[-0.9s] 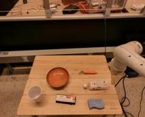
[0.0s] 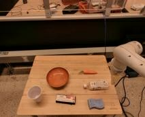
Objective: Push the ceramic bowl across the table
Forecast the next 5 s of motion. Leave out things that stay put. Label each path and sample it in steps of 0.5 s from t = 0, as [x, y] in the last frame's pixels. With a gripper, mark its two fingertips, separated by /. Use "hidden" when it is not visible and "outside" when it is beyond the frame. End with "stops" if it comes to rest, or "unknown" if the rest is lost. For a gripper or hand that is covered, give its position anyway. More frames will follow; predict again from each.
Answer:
robot's right gripper: [110, 84]/[106, 68] [110, 84]/[106, 68] [107, 83]/[102, 67] [97, 81]/[91, 65] [88, 82]/[81, 66] [81, 80]/[78, 72] [78, 76]/[78, 75] [77, 76]/[77, 75] [76, 76]/[76, 75] [75, 76]/[75, 75] [74, 77]/[74, 76]

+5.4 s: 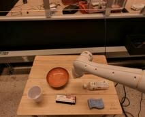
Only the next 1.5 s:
robot's right gripper: [72, 78]/[72, 77] [71, 79]/[70, 78] [69, 79]/[68, 78] [67, 79]/[67, 78]

